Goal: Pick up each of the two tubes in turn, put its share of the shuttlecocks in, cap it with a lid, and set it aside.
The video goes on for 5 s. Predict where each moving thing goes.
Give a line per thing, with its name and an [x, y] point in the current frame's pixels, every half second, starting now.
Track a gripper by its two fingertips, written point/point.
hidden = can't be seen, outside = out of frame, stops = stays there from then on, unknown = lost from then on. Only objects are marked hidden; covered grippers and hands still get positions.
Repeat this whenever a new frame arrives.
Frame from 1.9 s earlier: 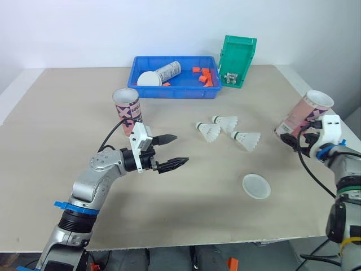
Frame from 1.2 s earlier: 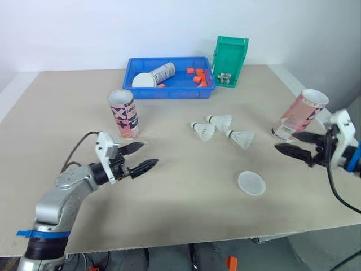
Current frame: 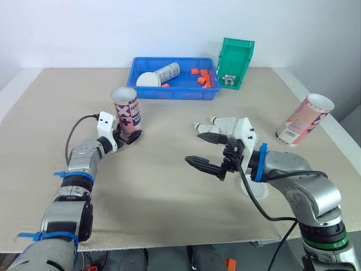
pink shuttlecock tube with dark lettering: [129, 112] [131, 110] [134, 131] [128, 151] [125, 158] [129, 158] [132, 158] [132, 159] stops
white shuttlecock: [208, 131] [208, 131] [208, 131] [206, 130] [200, 121] [166, 128] [143, 143] [138, 152] [136, 157] stops
left gripper: [122, 124]/[142, 130] [125, 121]/[145, 128] [130, 139]/[142, 151] [121, 156]/[128, 173] [117, 162]/[123, 180] [121, 163]/[126, 182] [123, 164]/[129, 183] [124, 165]/[130, 184] stops
right gripper: [185, 159]/[197, 135] [186, 158]/[200, 135] [202, 150]/[219, 136] [194, 142]/[210, 134] [191, 129]/[200, 124] [169, 136]/[174, 130] [176, 148]/[182, 137] [214, 152]/[222, 135] [243, 155]/[253, 140] [237, 151]/[250, 141] [240, 141]/[245, 138]

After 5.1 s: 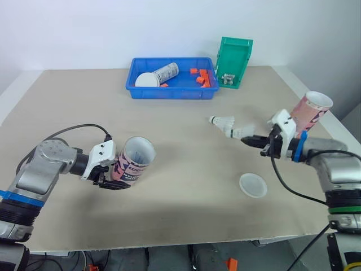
white shuttlecock: [240, 133] [197, 141] [154, 150] [139, 153] [138, 154] [138, 154] [139, 154] [139, 154] hidden hidden hidden
white shuttlecock: [225, 123] hidden hidden hidden [224, 123] [221, 120] [210, 104] [172, 121] [146, 147] [141, 150] [141, 148]
right gripper: [241, 139]/[245, 137] [205, 150]/[201, 135] [169, 161]/[157, 134] [185, 143]/[183, 117] [223, 131]/[235, 118] [214, 130]/[225, 121] [209, 113]/[215, 109] [179, 130]/[182, 125] [159, 160]/[151, 144] [171, 158]/[162, 135] [151, 152]/[148, 148]

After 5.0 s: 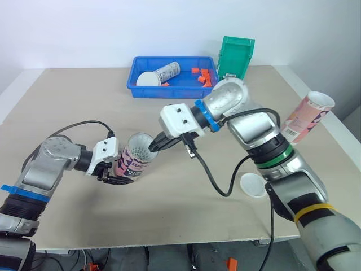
pink shuttlecock tube with dark lettering: [135, 158] [135, 158] [136, 156] [147, 151] [165, 156] [159, 162] [160, 161] [161, 161] [163, 161] stops
white shuttlecock: [141, 148] hidden hidden [150, 142] [165, 143] [159, 151] [160, 151] [161, 150] [163, 150] stops
round white plastic lid: [254, 186] hidden hidden [253, 185] [248, 182] [246, 179] [247, 173] [247, 167] [250, 180] [250, 183] [250, 183]
left gripper: [127, 163]/[134, 181] [127, 163]/[133, 181] [128, 162]/[135, 179] [143, 160]/[151, 176] [168, 165]/[176, 180] [162, 169]/[171, 184] [162, 168]/[172, 183] [163, 167]/[172, 181] [164, 167]/[174, 182] stops
right gripper: [151, 152]/[148, 148] [142, 156]/[140, 153] [144, 153]/[142, 150] [187, 137]/[184, 131] [234, 173]/[228, 152] [245, 183]/[235, 161] [245, 174]/[237, 161] [244, 166]/[240, 161] [238, 162]/[235, 159] [242, 176]/[233, 158] [246, 179]/[237, 160]

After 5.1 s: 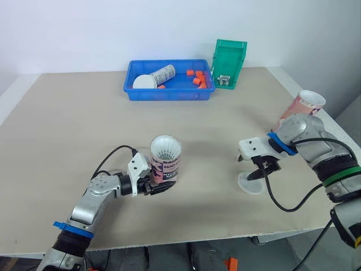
round white plastic lid: [250, 183] [253, 183] [216, 153] [177, 138] [176, 138] [173, 139] [170, 143] [173, 146] [169, 146] stops
right gripper: [247, 179]/[238, 161] [246, 175]/[244, 172] [210, 142]/[208, 139] [168, 129]/[165, 125] [166, 130]/[163, 126] [164, 129]/[161, 125] [160, 134]/[157, 130] [164, 139]/[160, 135] [165, 145]/[152, 134] [163, 139]/[152, 126] [170, 150]/[166, 146]

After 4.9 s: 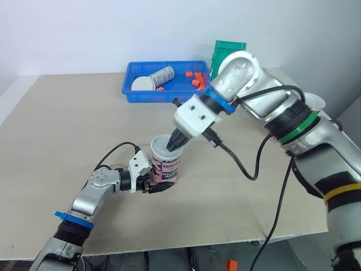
pink shuttlecock tube with dark lettering: [166, 160] [167, 161] [168, 161] [168, 162] [168, 165] [168, 168] [165, 168] [158, 167] [188, 151] [228, 132] [261, 117]
round white plastic lid: [167, 146] [168, 147] [169, 147] [169, 149] [168, 152] [168, 155] [165, 155] [157, 154] [191, 137] [236, 116] [272, 99]
left gripper: [166, 168]/[175, 183] [167, 168]/[176, 184] [168, 168]/[177, 184] [164, 168]/[173, 185] [156, 166]/[164, 188] [148, 165]/[156, 190] [137, 168]/[146, 195] [132, 167]/[143, 193] [141, 156]/[152, 180] [153, 143]/[165, 165] [162, 132]/[174, 152]
right gripper: [170, 151]/[166, 148] [170, 144]/[164, 136] [184, 144]/[177, 125] [198, 158]/[194, 126] [188, 171]/[186, 141] [178, 184]/[178, 155] [169, 189]/[172, 158] [160, 188]/[163, 157] [186, 169]/[194, 144] [221, 145]/[234, 128] [249, 126]/[267, 116]

